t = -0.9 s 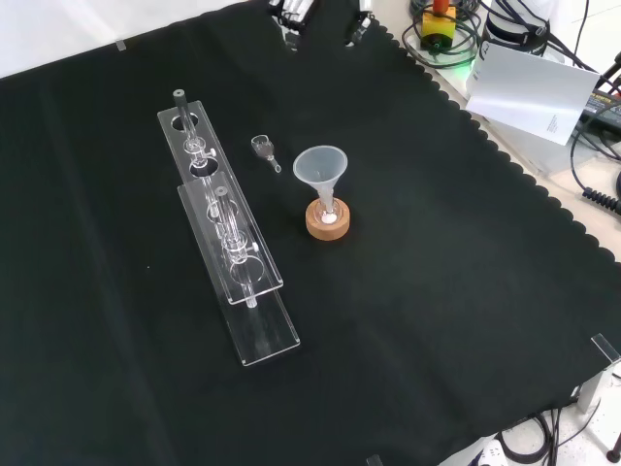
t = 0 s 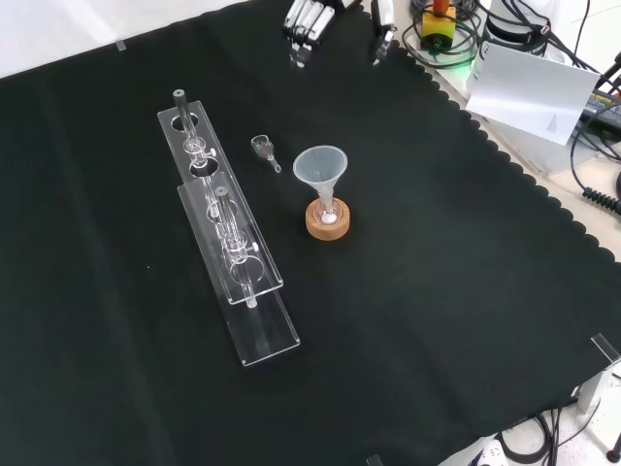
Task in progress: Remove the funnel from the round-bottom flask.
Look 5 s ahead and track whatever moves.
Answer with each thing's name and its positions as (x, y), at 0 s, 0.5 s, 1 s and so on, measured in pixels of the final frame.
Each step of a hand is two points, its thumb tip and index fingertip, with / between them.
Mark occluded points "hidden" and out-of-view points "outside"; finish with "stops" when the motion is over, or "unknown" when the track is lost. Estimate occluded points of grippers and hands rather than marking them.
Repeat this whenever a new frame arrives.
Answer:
white five-fingered robot hand: (375, 64)/(301, 66) (384, 85)/(309, 99) (388, 107)/(313, 129) (382, 123)/(306, 149) (381, 124)/(306, 149) (372, 117)/(294, 138) (364, 135)/(288, 159) (358, 151)/(284, 179) (359, 160)/(286, 189) (358, 163)/(285, 194) (356, 164)/(288, 196)

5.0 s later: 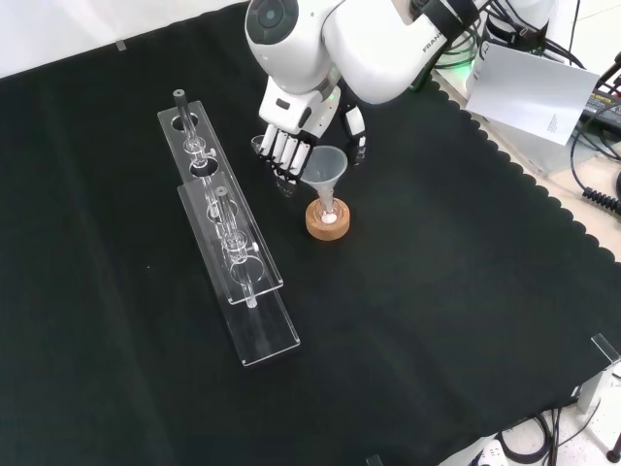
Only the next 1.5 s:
translucent plastic funnel: (321, 173) (325, 167) (325, 155) (325, 135)
white five-fingered robot hand: (356, 164)/(288, 196) (356, 159)/(296, 186) (356, 150)/(296, 173) (356, 131)/(295, 152)

